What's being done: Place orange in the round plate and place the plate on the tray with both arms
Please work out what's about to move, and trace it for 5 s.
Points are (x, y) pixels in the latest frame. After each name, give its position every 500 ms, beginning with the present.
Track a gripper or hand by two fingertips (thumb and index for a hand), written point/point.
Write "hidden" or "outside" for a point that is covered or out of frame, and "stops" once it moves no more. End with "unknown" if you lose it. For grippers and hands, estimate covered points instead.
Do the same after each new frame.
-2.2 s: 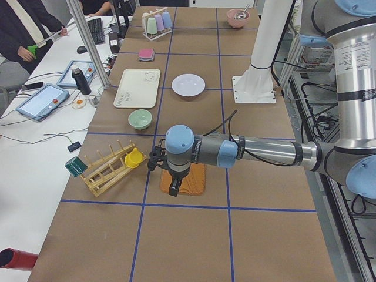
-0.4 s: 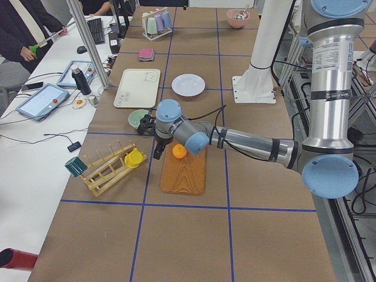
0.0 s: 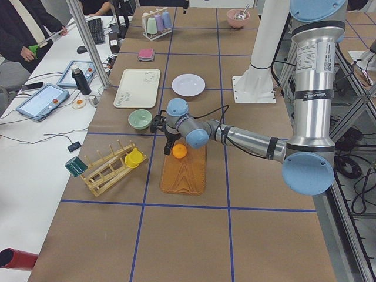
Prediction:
orange: (180, 151) (180, 149) (178, 137) (177, 124) (178, 107) (185, 88) (186, 86) stops
robot's left gripper: (167, 154)/(174, 140) (174, 154)/(180, 141) (177, 157)/(183, 144) (178, 147)/(183, 136) (176, 111)/(179, 101) (186, 87)/(187, 79) (188, 86)/(189, 78) (185, 84)/(187, 75) (174, 99)/(179, 89) (156, 136)/(167, 125) (151, 178)/(162, 161)
robot's right gripper: (185, 15)/(185, 10) (186, 15)/(185, 10) (185, 15)/(185, 10) (185, 15)/(185, 10) (184, 17)/(184, 13) (182, 21)/(183, 18) (182, 23)/(183, 19) (179, 23)/(182, 21) (180, 26)/(186, 28) (191, 40)/(196, 44) (204, 51)/(209, 57)

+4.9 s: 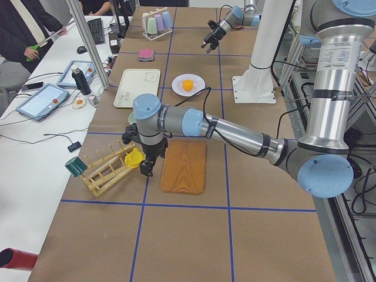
orange: (188, 85) (188, 85) (188, 85) (184, 84) (178, 81) (163, 72) (151, 72) (143, 79) (136, 85) stops
white round plate: (189, 85) (189, 85) (189, 85) (186, 84) (180, 81) (166, 73) (155, 73) (146, 80) (140, 86) stops
hand on the left: (38, 52)/(38, 58) (38, 52)/(38, 58) (38, 52)/(38, 58) (38, 52)/(38, 58) (38, 52)/(38, 58) (38, 52)/(38, 58) (38, 52)/(38, 58) (37, 52)/(38, 58) (36, 48)/(36, 53) (29, 28)/(28, 34) (22, 8)/(20, 14)
robot's left gripper: (150, 175)/(162, 158) (154, 185)/(165, 166) (158, 188)/(168, 169) (159, 188)/(169, 169) (159, 188)/(169, 169) (159, 188)/(169, 169) (159, 188)/(169, 169) (159, 188)/(169, 169) (159, 189)/(169, 170) (159, 189)/(169, 170) (161, 192)/(168, 172)
robot's right gripper: (202, 48)/(207, 53) (205, 65)/(211, 71) (197, 74)/(202, 79) (191, 79)/(196, 82) (191, 78)/(192, 79) (179, 67)/(180, 68) (158, 70)/(159, 71) (148, 80)/(149, 80) (152, 71)/(159, 72) (156, 44)/(162, 40) (164, 18)/(166, 12)

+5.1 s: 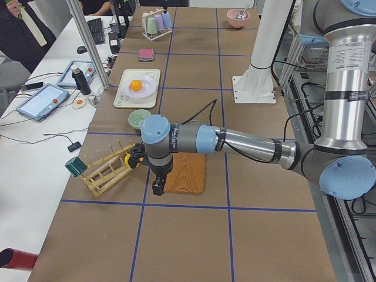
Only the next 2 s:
hand on the left: (22, 6)/(19, 12) (18, 6)/(17, 12) (15, 6)/(15, 12) (14, 7)/(15, 13) (15, 9)/(15, 15)
hand on the right: outside outside (42, 32)/(45, 38) (44, 35)/(47, 40) (47, 39)/(50, 43)
robot's left gripper: (161, 193)/(169, 173) (167, 194)/(174, 174) (170, 196)/(177, 176) (171, 196)/(177, 176) (173, 198)/(179, 177)
robot's right gripper: (166, 16)/(167, 10) (184, 2)/outside outside stops

